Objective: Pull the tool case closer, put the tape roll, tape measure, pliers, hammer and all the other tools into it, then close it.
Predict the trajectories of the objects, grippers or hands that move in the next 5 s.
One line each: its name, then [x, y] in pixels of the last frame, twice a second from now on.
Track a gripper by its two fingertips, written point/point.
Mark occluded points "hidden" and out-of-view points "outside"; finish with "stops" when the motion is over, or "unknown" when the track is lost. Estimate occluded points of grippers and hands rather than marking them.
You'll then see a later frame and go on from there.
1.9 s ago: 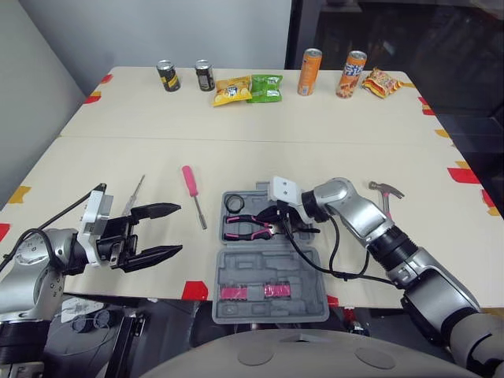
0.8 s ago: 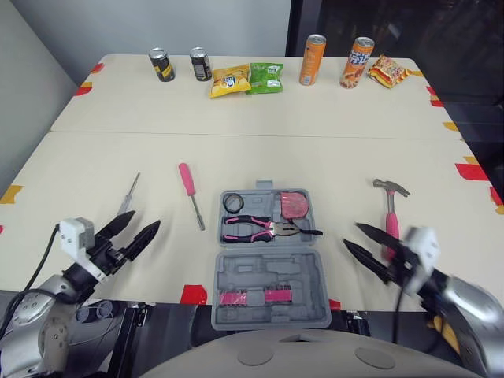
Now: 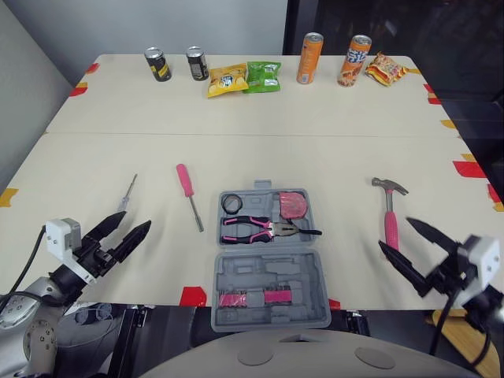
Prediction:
grey tool case: [269, 258] [269, 258] [269, 258] [269, 258] [274, 255] [273, 238] [269, 227] [266, 220] [265, 218] [263, 219] [261, 222]
black tape roll: [234, 203] [234, 203] [234, 203] [234, 203] [238, 199] [239, 188] [238, 179] [237, 173] [235, 172] [233, 173] [231, 175]
pink tape measure: [294, 205] [294, 205] [294, 205] [294, 205] [298, 202] [296, 191] [294, 182] [292, 176] [290, 174] [288, 175] [286, 177]
pink and black pliers: [259, 228] [259, 228] [259, 228] [259, 228] [263, 225] [263, 212] [260, 201] [259, 195] [257, 193] [255, 194] [253, 196]
left gripper: [126, 211]/[151, 220] [163, 227]/[175, 233] [199, 243]/[199, 246] [220, 245]/[219, 247] [230, 242]/[229, 244] [232, 227]/[231, 229] [230, 215]/[229, 217] [228, 208]/[227, 210] [227, 206]/[226, 209] [225, 208]/[224, 210] [222, 210]/[221, 213]
right gripper: [378, 241]/[406, 217] [352, 236]/[365, 223] [325, 231]/[325, 228] [325, 245]/[325, 242] [317, 243]/[317, 240] [311, 228]/[311, 226] [307, 217]/[307, 215] [303, 211]/[303, 208] [302, 208]/[302, 206] [300, 210]/[300, 207] [298, 211]/[298, 209]

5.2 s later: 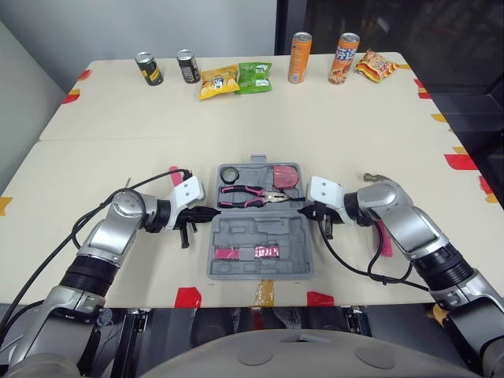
black tape roll: [230, 175] [232, 176] [239, 172] [239, 172] [239, 172] [239, 172] [239, 172] [242, 172] [244, 171] [245, 170] hidden
pink tape measure: [286, 177] [288, 180] [295, 180] [295, 180] [295, 180] [295, 180] [295, 180] [298, 179] stops
pink and black pliers: [253, 197] [254, 198] [261, 197] [261, 197] [261, 197] [261, 197] [261, 197] [263, 196] stops
pink-handled screwdriver: [184, 198] [185, 198] [191, 194] [191, 194] [191, 194] [191, 194] [191, 194] [194, 192] [196, 191] stops
clear tester screwdriver: [128, 199] [128, 199] [128, 199] [128, 199] [128, 198] [128, 198] [128, 197] [157, 194] [186, 192] [231, 197] [259, 215]
left gripper: [220, 211]/[220, 213] [209, 213]/[209, 215] [187, 192]/[189, 197] [97, 235]/[123, 243] [109, 220]/[128, 227] [122, 206]/[133, 211] [134, 192]/[139, 195] [162, 191]/[165, 194] [190, 189]/[192, 193] [235, 196]/[235, 200] [257, 214]/[256, 217]
right gripper: [298, 212]/[298, 209] [307, 220]/[307, 217] [327, 197]/[329, 190] [398, 260]/[424, 237] [369, 245]/[386, 213] [339, 229]/[349, 190] [310, 214]/[311, 166] [317, 218]/[319, 171] [323, 221]/[326, 176] [348, 231]/[353, 187] [379, 244]/[384, 198]

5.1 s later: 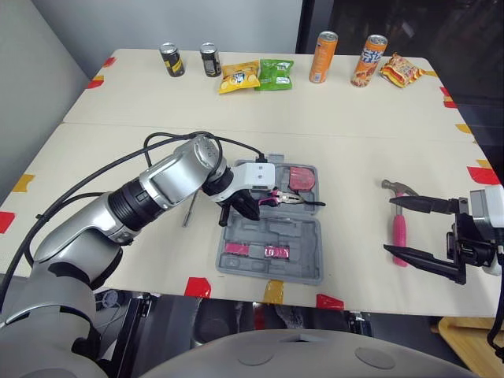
grey tool case: [267, 224] [269, 224] [276, 219] [278, 217] [280, 216] [281, 211] [280, 207] [280, 207] [277, 206] stops
black tape roll: hidden [248, 169] [253, 166] [257, 164] [260, 162] [263, 159] hidden [266, 154] [263, 154] stops
pink tape measure: [302, 179] [303, 179] [308, 178] [312, 177] [314, 177] [317, 174] [317, 172] [317, 172] [314, 172] stops
pink and black pliers: [267, 195] [268, 195] [272, 192] [276, 190] [278, 188] [280, 185] [282, 181] [282, 181] [280, 181] stops
clear tester screwdriver: [262, 219] [265, 220] [266, 217] [270, 214] [271, 212] [272, 207] [272, 202] [272, 202] [270, 203] stops
left gripper: [259, 217]/[257, 220] [263, 220]/[262, 224] [265, 216]/[264, 220] [269, 213]/[267, 216] [272, 212]/[269, 217] [275, 203]/[271, 216] [276, 186]/[273, 202] [276, 195]/[275, 198] [267, 207]/[266, 210] [214, 176]/[219, 180] [155, 208]/[175, 222]
right gripper: [383, 246]/[389, 200] [381, 246]/[386, 200] [380, 243]/[386, 197] [376, 247]/[384, 200] [374, 247]/[381, 202] [372, 246]/[379, 201] [370, 242]/[377, 197] [368, 237]/[376, 194] [362, 232]/[372, 191] [345, 214]/[368, 183] [389, 259]/[412, 233]

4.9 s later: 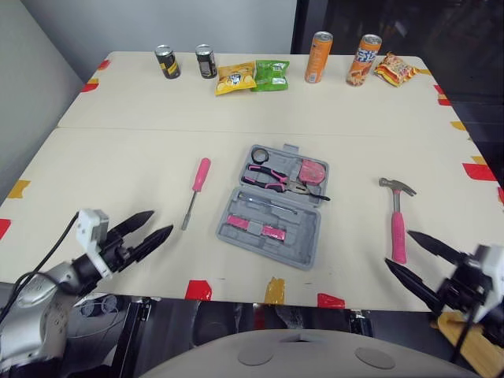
pink-handled hammer: [400, 220] [400, 220] [395, 217] [395, 217] [395, 217] [389, 223] [365, 249] [362, 245] [364, 251] [370, 267] [369, 271]
left gripper: [154, 211]/[173, 225] [157, 194]/[180, 207] [185, 169]/[203, 192] [217, 175]/[223, 215] [217, 187]/[219, 231] [217, 194]/[218, 239] [216, 201]/[215, 247] [216, 201]/[215, 246] [218, 201]/[217, 246] [220, 202]/[220, 247] [224, 203]/[224, 248]
right gripper: [384, 258]/[407, 231] [408, 264]/[432, 240] [380, 217]/[400, 196] [386, 199]/[396, 199] [380, 194]/[395, 192] [381, 204]/[389, 203] [358, 227]/[366, 226] [352, 219]/[361, 218] [352, 218]/[362, 217] [358, 233]/[371, 230] [353, 244]/[380, 229]

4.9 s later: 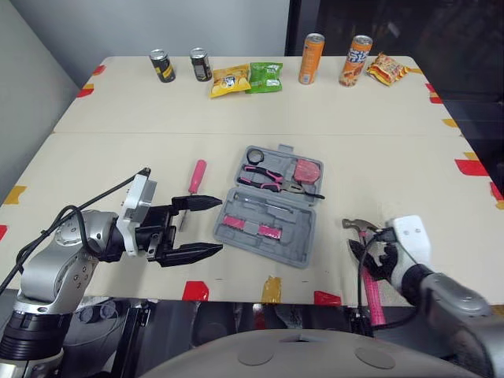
pink-handled hammer: [369, 271] [372, 272] [368, 269] [369, 262] [371, 254] [373, 246] [365, 210] [365, 213] [363, 215] [361, 214] [356, 212]
left gripper: [223, 202]/[223, 246] [227, 210]/[227, 257] [227, 208]/[227, 256] [226, 210]/[226, 259] [224, 213]/[224, 263] [222, 215]/[222, 267] [226, 206]/[228, 255] [231, 203]/[232, 252] [229, 202]/[231, 250] stops
right gripper: [349, 239]/[382, 229] [368, 264]/[374, 228] [380, 254]/[356, 222] [383, 250]/[361, 225] [382, 247]/[371, 231] [382, 244]/[381, 237] [369, 224]/[374, 219] [365, 230]/[373, 226] [347, 222]/[383, 214] [346, 219]/[373, 214] [354, 219]/[361, 215]

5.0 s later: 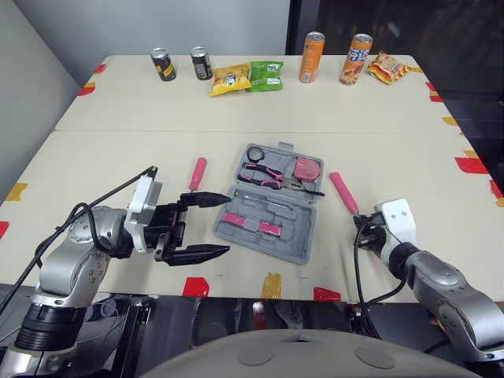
pink-handled hammer: [356, 212] [354, 187] [287, 198] [272, 211] [267, 213] [263, 214] stops
left gripper: [232, 199]/[230, 248] [218, 187]/[220, 233] [173, 171]/[172, 210] [164, 187]/[163, 226] [161, 189]/[160, 228] [161, 193]/[160, 231] [162, 195]/[161, 234] [163, 198]/[163, 235] [152, 205]/[159, 234] [141, 212]/[155, 233] [134, 216]/[152, 233]
right gripper: [354, 219]/[361, 215] [351, 193]/[355, 187] [297, 202]/[299, 196] [279, 215]/[280, 209] [272, 217]/[274, 210] [265, 220]/[267, 212] [254, 210]/[260, 201] [262, 206]/[264, 201] [299, 228]/[306, 213] [337, 250]/[349, 226] [359, 263]/[375, 233]

